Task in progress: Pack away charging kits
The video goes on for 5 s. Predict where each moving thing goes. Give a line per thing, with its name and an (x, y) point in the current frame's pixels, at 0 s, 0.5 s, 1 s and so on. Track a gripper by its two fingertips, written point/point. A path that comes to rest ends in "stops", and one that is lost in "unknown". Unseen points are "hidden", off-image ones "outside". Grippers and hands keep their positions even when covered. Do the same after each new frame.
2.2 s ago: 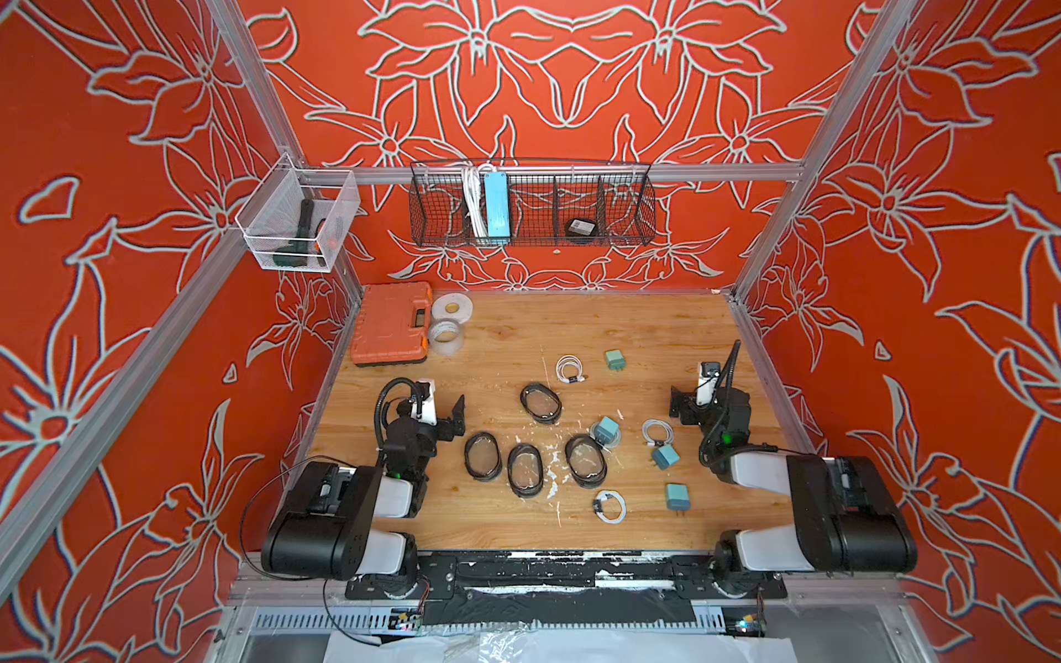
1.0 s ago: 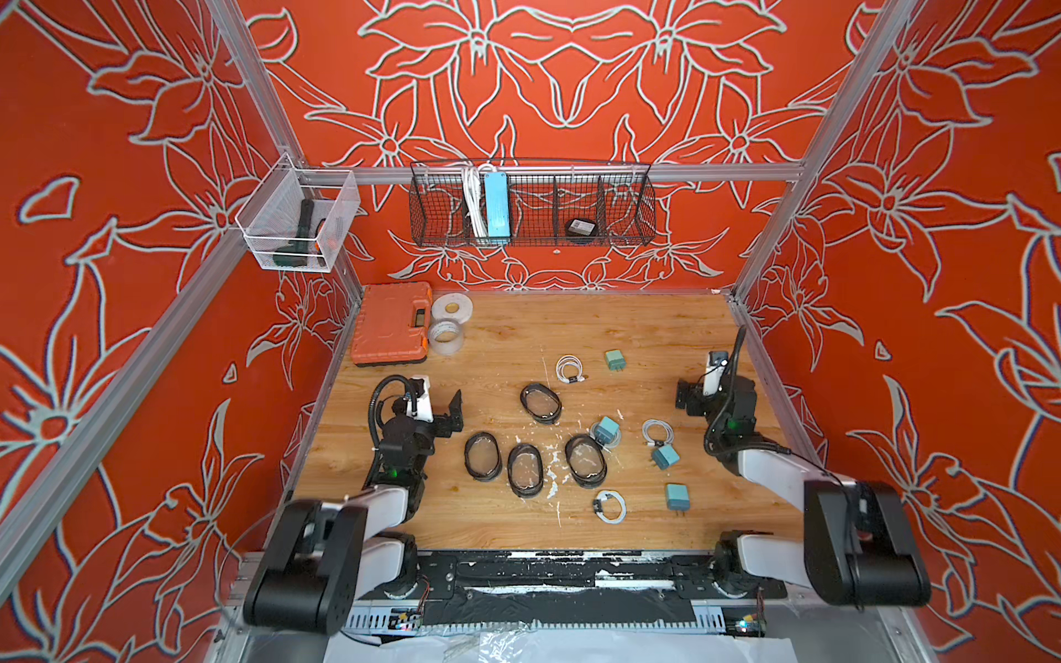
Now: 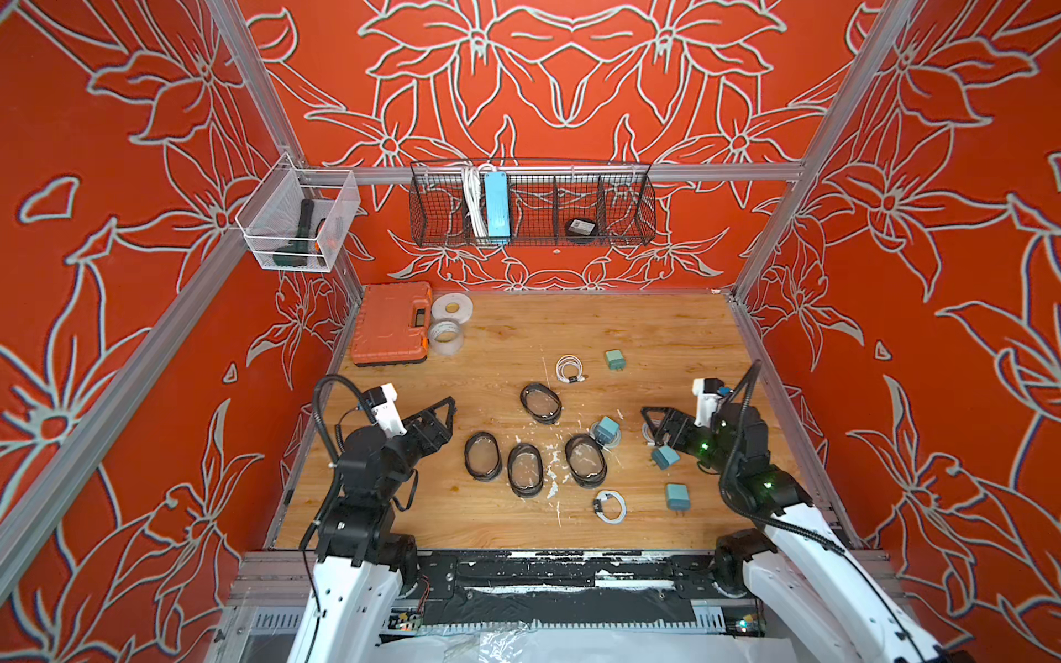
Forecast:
black-rimmed clear zip pouch: (540, 403) (540, 403) (544, 403) (547, 403) (545, 404) (544, 406) (540, 409) (530, 402) (519, 394) (510, 388) (509, 390)
left gripper: (451, 398)/(448, 414) (506, 421)/(501, 431) (547, 404)/(536, 409) (580, 390)/(563, 392) (579, 393)/(562, 394) (571, 401)/(560, 403) (562, 409)/(555, 411) (544, 401)/(538, 403) (526, 393)/(520, 396) (512, 387)/(505, 390) (510, 388)/(504, 392)
right gripper: (643, 408)/(648, 433) (627, 409)/(633, 429) (629, 407)/(634, 427) (631, 404)/(635, 424) (628, 404)/(633, 424) (626, 404)/(632, 424) (625, 404)/(632, 424) (605, 394)/(611, 411) (586, 383)/(591, 398) (570, 374)/(575, 387) (566, 372)/(571, 383)

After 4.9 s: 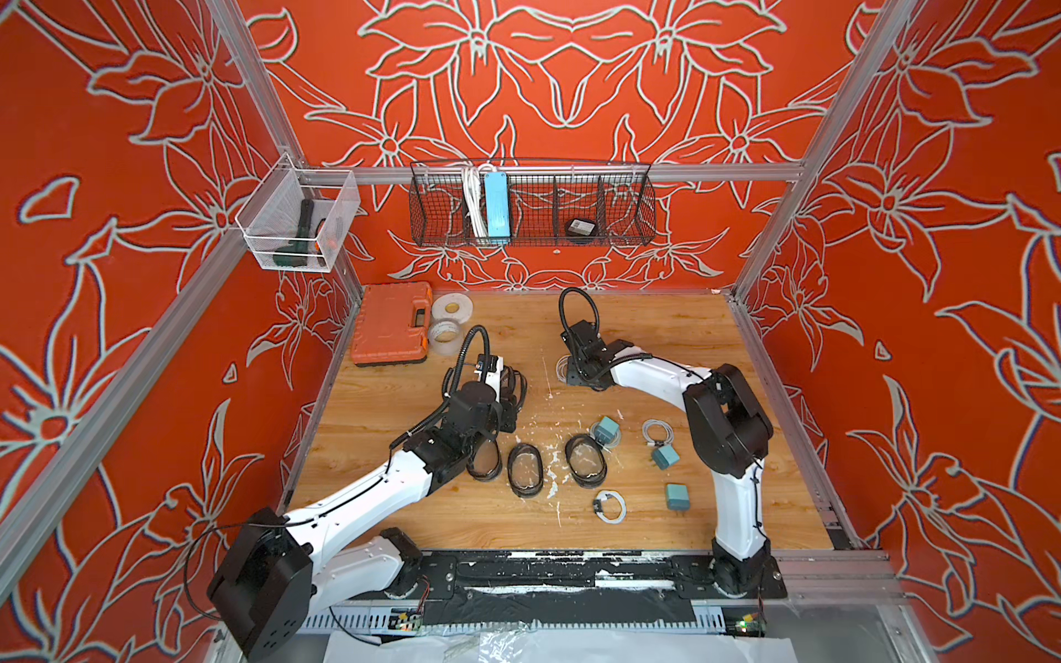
black-rimmed clear zip pouch: (509, 390) (507, 391) (506, 396) (524, 399) (528, 398) stops
coiled white cable: (569, 368) (570, 373) (575, 381) (579, 385) (563, 394) (555, 396) (549, 396) (542, 396) stops
left gripper: (511, 388)/(504, 391) (509, 390)/(502, 393) (507, 393)/(501, 396) (524, 398)/(517, 401) (527, 398)/(520, 401) (530, 401)/(523, 402) (533, 404)/(526, 402) (535, 408)/(529, 403) (537, 408)/(530, 403) (539, 406)/(532, 401) (525, 405)/(522, 397)
right gripper: (567, 371)/(572, 383) (562, 375)/(565, 381) (567, 381)/(570, 386) (582, 381)/(582, 390) (571, 391)/(571, 398) (563, 394)/(563, 400) (557, 395)/(557, 402) (550, 396)/(550, 403) stops

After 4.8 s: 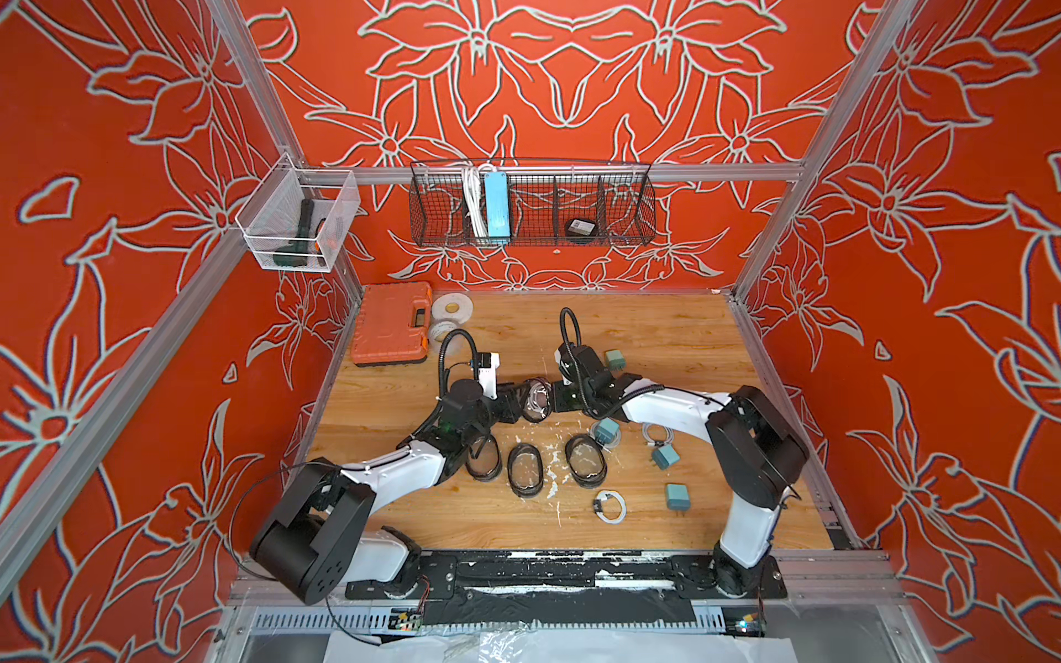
left gripper: (524, 403)/(522, 394) (526, 409)/(522, 401) (529, 409)/(526, 401) (534, 406)/(531, 395) (572, 392)/(569, 373) (566, 406)/(556, 399) (560, 412)/(549, 408) (556, 412)/(545, 408) (547, 413)/(538, 408) (532, 415)/(525, 410) (528, 415)/(522, 410)
right gripper: (545, 394)/(545, 401) (542, 391)/(542, 399) (547, 376)/(549, 396) (572, 376)/(572, 396) (620, 376)/(620, 395) (623, 380)/(624, 398) (618, 383)/(621, 402) (610, 387)/(615, 405) (593, 393)/(601, 411) (563, 405)/(570, 419) (552, 405)/(557, 417)

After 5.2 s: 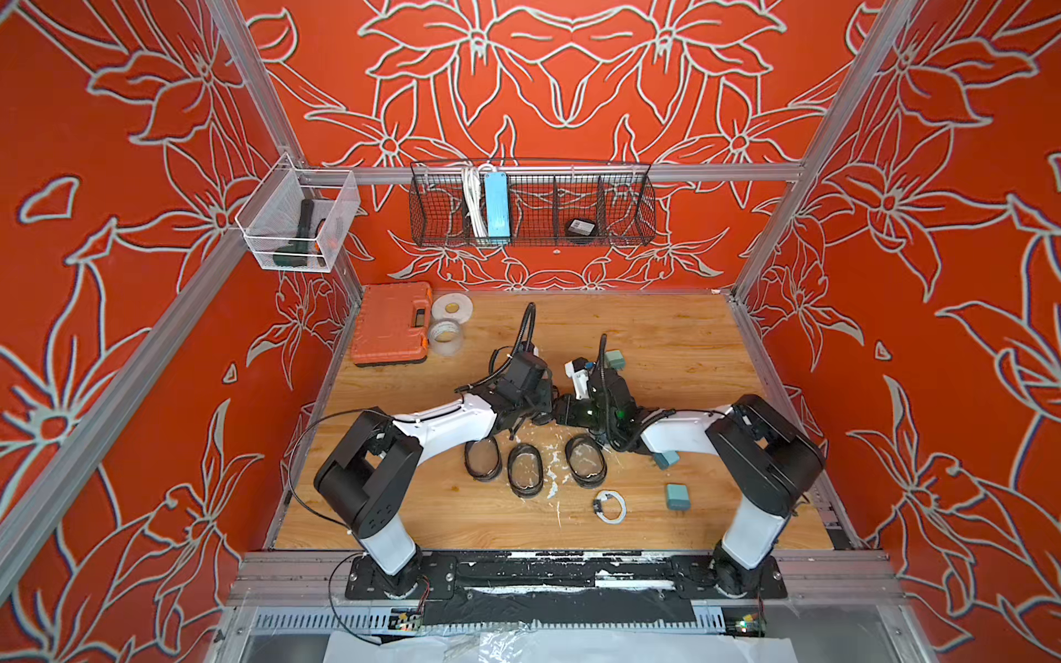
green charger cube: (615, 360) (615, 360) (615, 360) hidden hidden hidden hidden (589, 373) (574, 381) (559, 390) (550, 395)
right gripper: (550, 403)/(554, 416) (551, 400)/(554, 413) (552, 397)/(555, 410) (568, 382)/(571, 396) (588, 364)/(590, 380) (604, 351)/(605, 367) (602, 357)/(603, 372) (589, 366)/(586, 381) (575, 375)/(573, 389) (561, 383)/(560, 397) (552, 388)/(552, 402)

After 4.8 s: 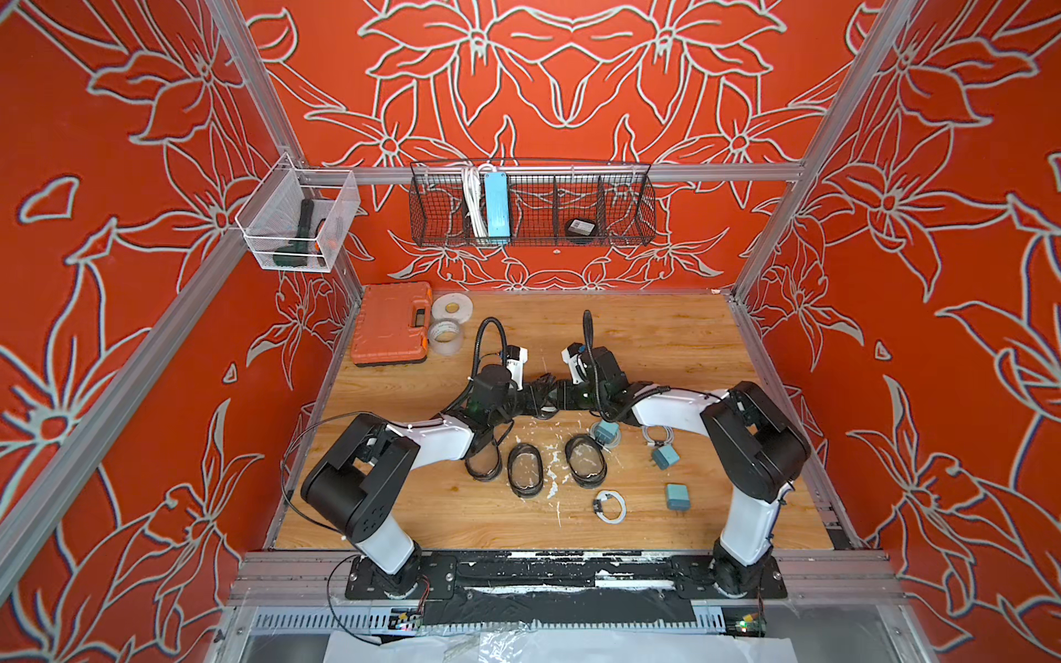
right gripper: (552, 388)/(552, 401) (551, 389)/(552, 403) (552, 388)/(553, 405) (555, 391)/(557, 409) (557, 403)/(561, 417) (560, 415)/(565, 424) (552, 428)/(557, 435) (549, 426)/(554, 432) (549, 423)/(554, 430) (549, 421)/(554, 428) (559, 419)/(563, 425)

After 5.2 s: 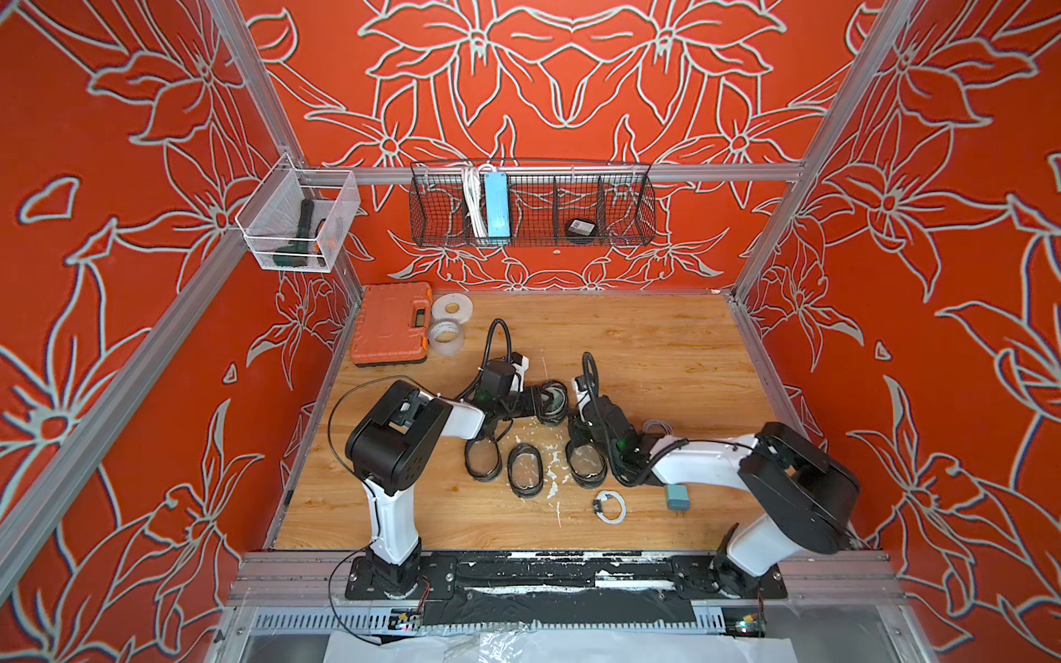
black-rimmed clear zip pouch: (550, 401) (552, 401) (552, 401) (551, 402) (552, 401) (554, 398) (556, 397) (537, 389) (487, 368) (467, 384) (471, 381)
coiled white cable: (552, 401) (552, 401) (552, 401) (551, 402) (552, 401) (554, 398) (556, 397) (537, 390) (487, 370) (468, 386) (472, 383)
green charger cube: (552, 399) (554, 399) (554, 399) (553, 401) (553, 400) (556, 396) (557, 395) (535, 390) (479, 375) (460, 389) (464, 386)
left gripper: (539, 404)/(537, 398) (540, 409)/(539, 403) (540, 409)/(539, 403) (539, 407)/(538, 401) (540, 403)/(538, 396) (543, 396)/(542, 390) (546, 394)/(544, 388) (531, 384)/(528, 378) (492, 358)/(486, 355) (470, 374)/(463, 371) (474, 371)/(467, 368)
right gripper: (569, 418)/(572, 424) (568, 387)/(570, 405) (565, 403)/(567, 413) (564, 406)/(566, 414) (565, 408)/(567, 414) (568, 407)/(569, 414) (571, 403)/(572, 415) (574, 398)/(570, 414) (575, 394)/(560, 408) (514, 416)/(504, 434) (496, 408)/(482, 426)

